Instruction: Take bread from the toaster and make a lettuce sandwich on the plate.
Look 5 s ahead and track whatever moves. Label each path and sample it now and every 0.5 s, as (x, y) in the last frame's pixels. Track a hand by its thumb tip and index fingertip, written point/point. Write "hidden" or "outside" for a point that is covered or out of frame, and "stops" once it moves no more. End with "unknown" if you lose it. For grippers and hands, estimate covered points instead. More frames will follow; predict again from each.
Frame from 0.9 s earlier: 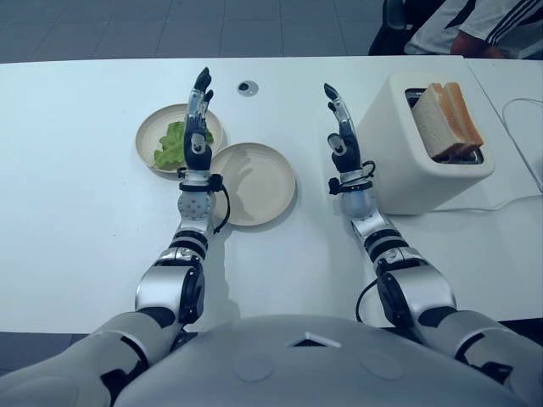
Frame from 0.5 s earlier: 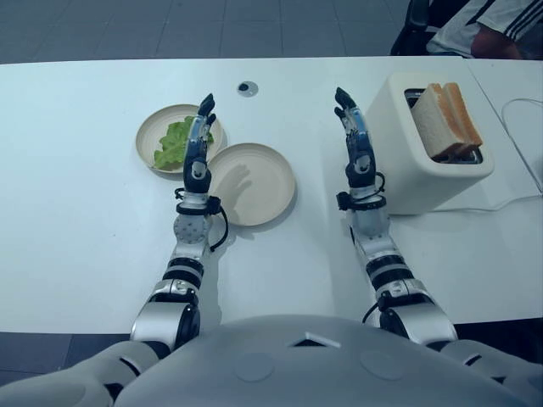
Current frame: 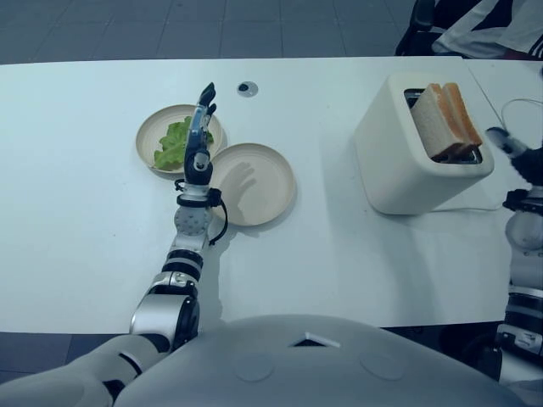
white bread slice: (459, 121) (450, 116) (443, 109) (451, 109) (448, 108) (444, 101) (426, 84) (267, 139) (247, 185) (249, 189) (250, 192)
white bread slice: (438, 123) (425, 118) (423, 113) (429, 112) (426, 111) (421, 112) (421, 112) (435, 109) stops
green lettuce leaf: (182, 142) (182, 144) (182, 144) (182, 142) (182, 142) (182, 142) (182, 142) (182, 142) (184, 140) (193, 138) (217, 153)
cream toaster: (422, 142) (417, 139) (413, 133) stops
left robot hand: (201, 156)/(212, 83) (199, 161)/(207, 88) (205, 166)/(209, 90) (208, 168)/(210, 92) (206, 174)/(207, 99) (206, 174)/(206, 100) (202, 175)/(199, 100) (181, 156)/(156, 88) (198, 145)/(174, 103) (189, 145)/(178, 120) (202, 159)/(200, 144)
right robot hand: (488, 131)/(541, 71) (445, 139)/(497, 81) (454, 125)/(462, 116) (466, 135)/(521, 76) (441, 138)/(490, 85) (442, 125)/(472, 90) (434, 106)/(451, 85) (290, 131)/(291, 113) (267, 166)/(264, 140) (293, 150)/(292, 102) (317, 133)/(320, 70)

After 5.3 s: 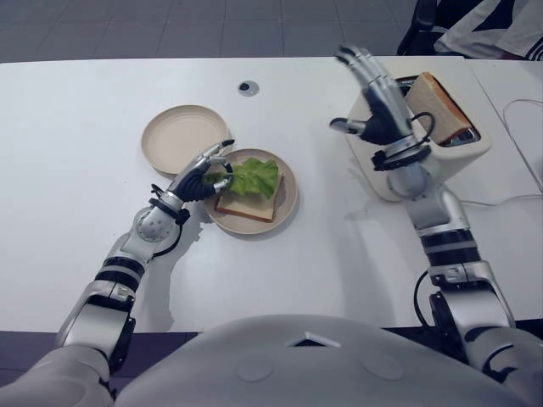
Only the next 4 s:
white bread slice: (250, 192) (249, 192) (250, 193) (252, 194) (252, 193) (251, 188) (250, 182) (258, 163) (266, 144)
white bread slice: (436, 109) (434, 109) (359, 115) (290, 132) (253, 178) (254, 176) (251, 169) (257, 151) (264, 133)
green lettuce leaf: (247, 178) (250, 183) (252, 185) (254, 186) (253, 186) (252, 182) (252, 176) (259, 159) (266, 142)
beige round plate: (249, 191) (249, 191) (250, 192) (252, 193) (252, 192) (251, 188) (251, 182) (258, 162) (265, 142)
left robot hand: (230, 181)/(229, 166) (232, 187)/(236, 151) (194, 169)/(192, 105) (180, 168)/(179, 87) (247, 217)/(264, 165) (246, 212)/(254, 187) (206, 224)/(218, 208) (191, 201)/(218, 162) (176, 179)/(217, 117)
right robot hand: (330, 124)/(337, 56) (446, 109)/(499, 58) (372, 112)/(400, 78) (302, 124)/(309, 105) (274, 150)/(278, 128) (322, 137)/(327, 95) (284, 269)/(266, 258) (324, 212)/(296, 182) (365, 154)/(326, 106)

